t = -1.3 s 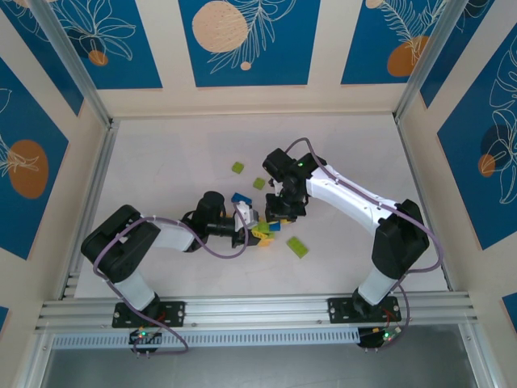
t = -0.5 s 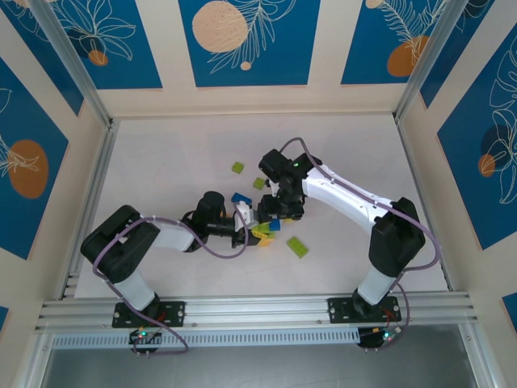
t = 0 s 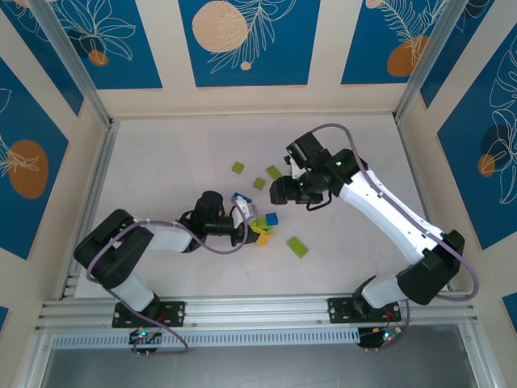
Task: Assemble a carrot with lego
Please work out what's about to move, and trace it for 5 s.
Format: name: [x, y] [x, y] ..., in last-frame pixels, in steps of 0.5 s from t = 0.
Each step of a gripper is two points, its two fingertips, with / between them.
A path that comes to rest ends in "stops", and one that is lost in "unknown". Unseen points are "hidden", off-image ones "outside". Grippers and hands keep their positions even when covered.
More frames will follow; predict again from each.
orange, green and blue lego assembly: [263, 229] [243, 211] [223, 194] [207, 180] [206, 182] stops
robot's left gripper: [262, 223]/[264, 231] [242, 184]/[247, 189] [212, 185]/[218, 185] [204, 178]/[210, 176] [204, 179]/[210, 177] [203, 180]/[210, 177] [200, 179]/[208, 176] [197, 180]/[206, 177] [192, 183]/[201, 180] [214, 188]/[232, 195] [205, 201]/[231, 212]
robot's right gripper: [276, 199]/[297, 198] [280, 211]/[300, 209] [293, 202]/[313, 201] [295, 211]/[314, 211] [295, 212]/[314, 212] [294, 214]/[313, 214] [295, 217]/[314, 217] [295, 217]/[314, 217] [295, 217]/[314, 218] [286, 216]/[305, 215] [271, 189]/[286, 183]

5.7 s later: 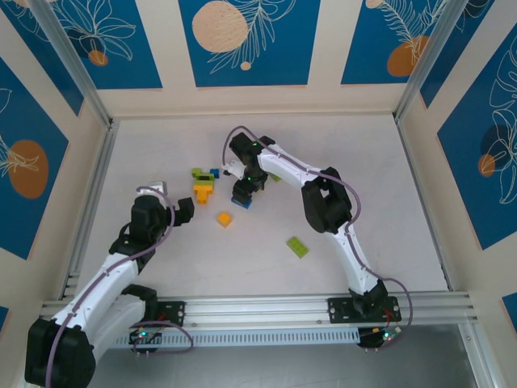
long blue lego brick: [242, 200] [239, 203] [239, 203] [239, 203] [239, 203] [239, 204] [240, 203] [246, 198] [248, 197] [236, 205] [225, 209]
robot's right gripper: [243, 200]/[252, 189] [241, 203]/[249, 190] [239, 200]/[247, 188] [235, 206]/[244, 194] [237, 210]/[245, 200] [238, 209]/[244, 201] [239, 207]/[243, 202] [246, 201]/[252, 198] [247, 196]/[253, 193] [236, 210]/[242, 207] [223, 211]/[229, 207]

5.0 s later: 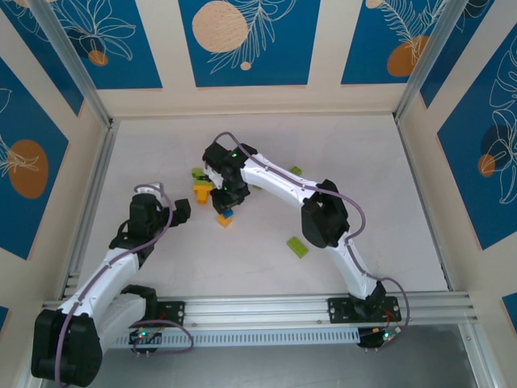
long blue lego brick: [225, 209] [226, 213] [225, 216] [225, 216] [225, 216] [239, 222] [250, 240] stops
small orange lego brick: [225, 219] [225, 219] [225, 219] [225, 219] [225, 219] [238, 226] [250, 243] stops
robot's right gripper: [223, 211]/[229, 207] [225, 215]/[230, 211] [224, 218]/[229, 214] [224, 219]/[229, 215] [224, 219]/[229, 215] [238, 224]/[243, 220] [249, 242]/[254, 238] [247, 243]/[255, 236] [258, 232]/[274, 221] [288, 241]/[305, 233] [287, 247]/[304, 241]

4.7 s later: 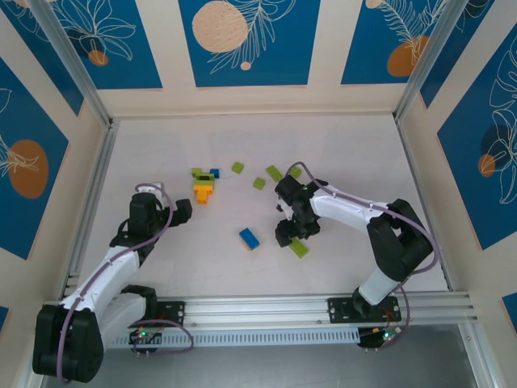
long green lego brick: [297, 247] [297, 249] [296, 249] [296, 250] [277, 234] [258, 227] [251, 232] [250, 235] stops
robot's right gripper: [285, 243]/[303, 235] [287, 248]/[303, 243] [290, 249]/[301, 246] [291, 249]/[300, 247] [279, 233]/[287, 230] [252, 230]/[259, 226] [249, 233]/[255, 229] [248, 237]/[254, 233] stops

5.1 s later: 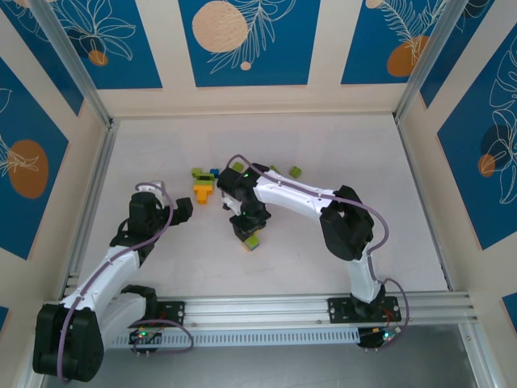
robot's right gripper: [246, 240]/[252, 235] [243, 237]/[248, 231] [243, 233]/[248, 227] [242, 235]/[250, 227] [238, 225]/[250, 213] [249, 175]/[263, 164] [255, 175]/[268, 165] [259, 169]/[273, 162] [269, 160]/[285, 156] [270, 170]/[284, 166] [273, 172]/[283, 169]

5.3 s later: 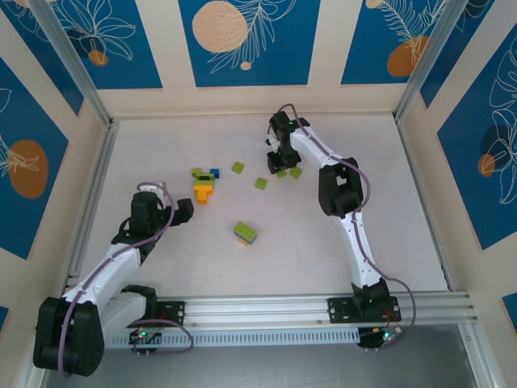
long green lego brick: [279, 170] [273, 181] [270, 197] [276, 221] [272, 224] stops
robot's right gripper: [275, 172]/[283, 169] [271, 171]/[278, 168] [269, 202]/[277, 198] [271, 221]/[280, 217] [260, 207]/[274, 199] [236, 169]/[251, 160] [234, 177]/[245, 165] [234, 173]/[243, 163] [234, 172]/[240, 166] [246, 174]/[251, 169] [251, 206]/[258, 201]

